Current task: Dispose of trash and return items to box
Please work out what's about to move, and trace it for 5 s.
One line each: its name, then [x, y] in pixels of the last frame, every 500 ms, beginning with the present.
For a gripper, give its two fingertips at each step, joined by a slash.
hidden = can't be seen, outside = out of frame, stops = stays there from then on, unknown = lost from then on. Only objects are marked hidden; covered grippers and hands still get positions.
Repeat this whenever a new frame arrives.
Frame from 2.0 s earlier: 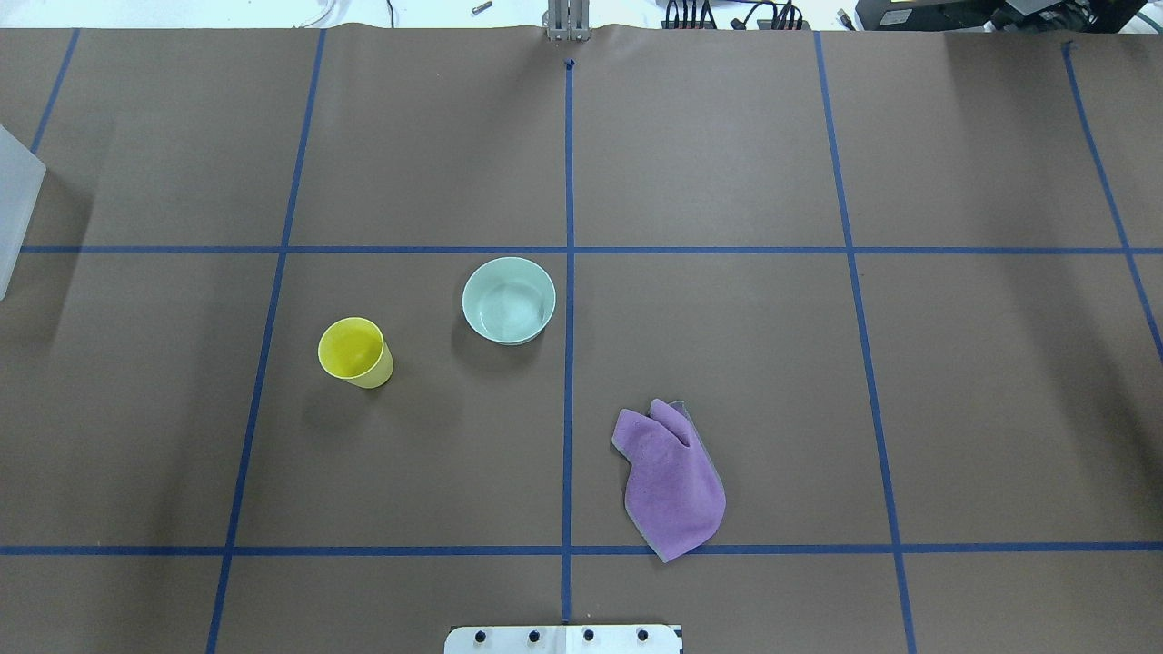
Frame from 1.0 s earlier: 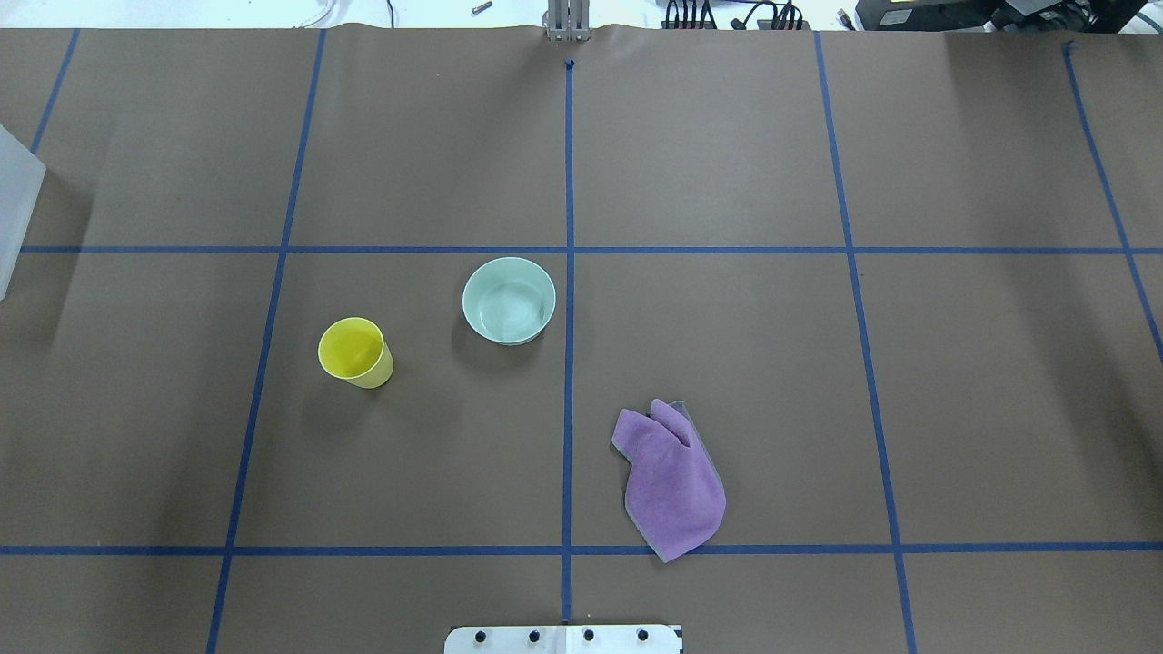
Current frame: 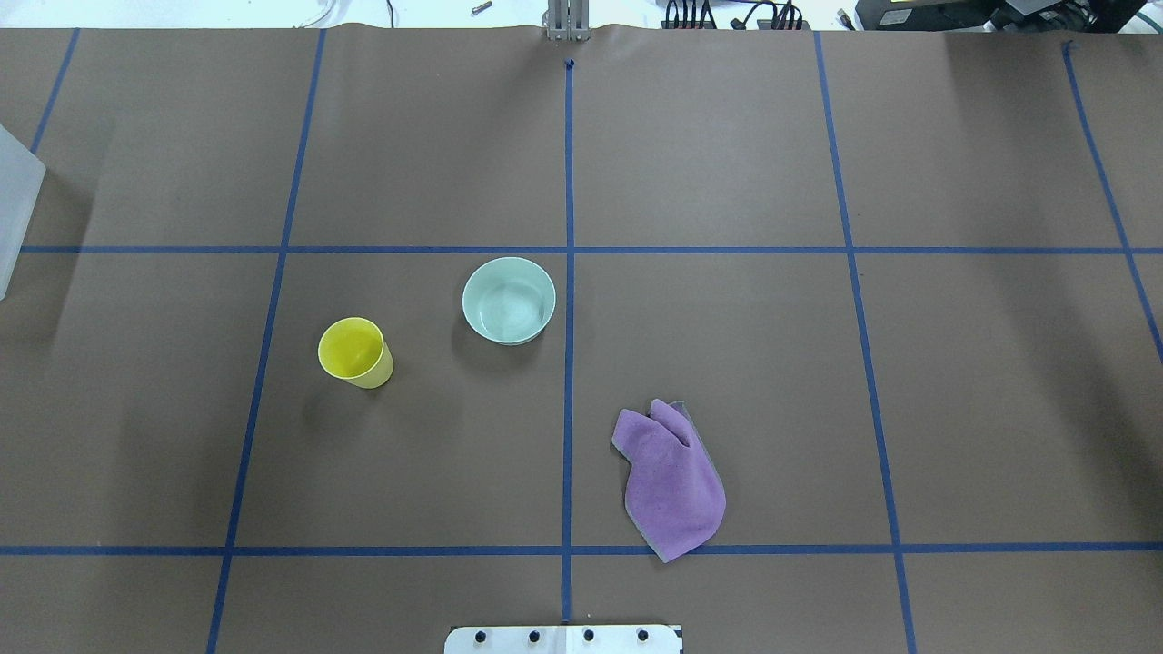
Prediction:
yellow cup: [354, 352] [354, 352] [354, 352] [354, 352] [355, 353] [368, 358] [332, 313] [208, 229] [44, 141] [1, 106] hidden
robot's left gripper: outside [105, 281]/[177, 271] [277, 346]/[354, 337] [342, 352]/[417, 348] [362, 350]/[432, 347] [381, 358]/[427, 356] [374, 296]/[376, 296] [229, 209]/[230, 209] [50, 120]/[51, 121] outside outside
robot's right gripper: outside outside outside outside outside [1161, 260]/outside [1047, 259]/[1115, 258] [859, 307]/[925, 315] [707, 364]/[778, 380] [653, 434]/[726, 448] [659, 445]/[713, 454]

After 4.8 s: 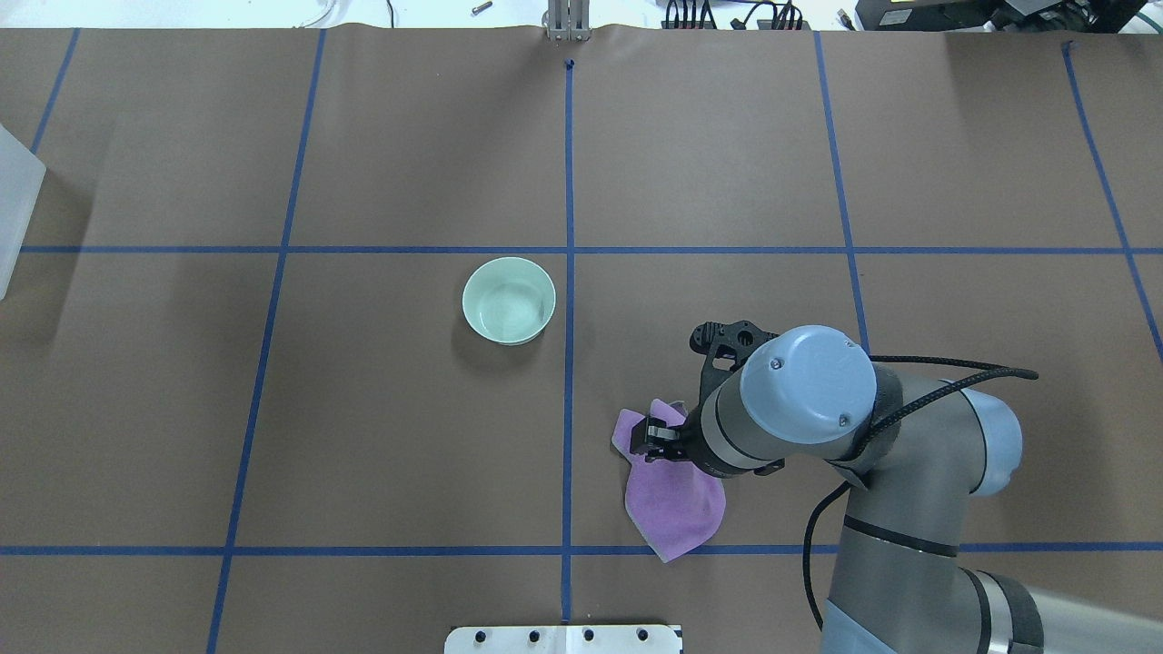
purple cloth: [671, 478] [672, 479] [695, 449] [771, 411] [903, 369] [1036, 327] [1119, 307] hidden hidden hidden hidden
robot's left gripper: outside outside outside outside outside outside outside outside outside/[38, 102] [194, 168]/[267, 160] [347, 229]/[418, 220]
robot's right gripper: [650, 451]/[721, 463] [678, 437]/[692, 440] [707, 400]/[709, 401] [840, 323]/[842, 324] [976, 292]/[979, 293] [1113, 260]/[1116, 260] outside outside outside outside outside

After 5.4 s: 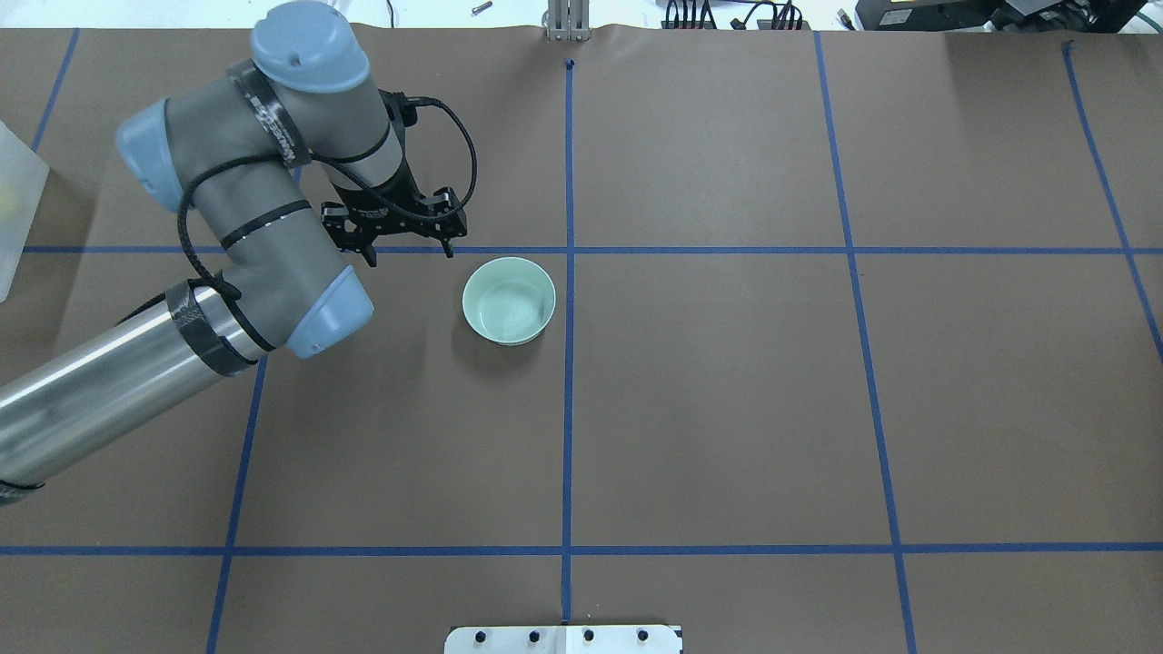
pale green bowl: [509, 300] [509, 300] [509, 300] [500, 254] [419, 198] [151, 137] hidden hidden hidden hidden hidden
robot's left gripper: [389, 278]/[457, 272] [418, 308]/[481, 304] [458, 312]/[484, 310] [477, 284]/[479, 284] [339, 192]/[341, 191] [56, 121]/[58, 121] outside outside outside outside outside

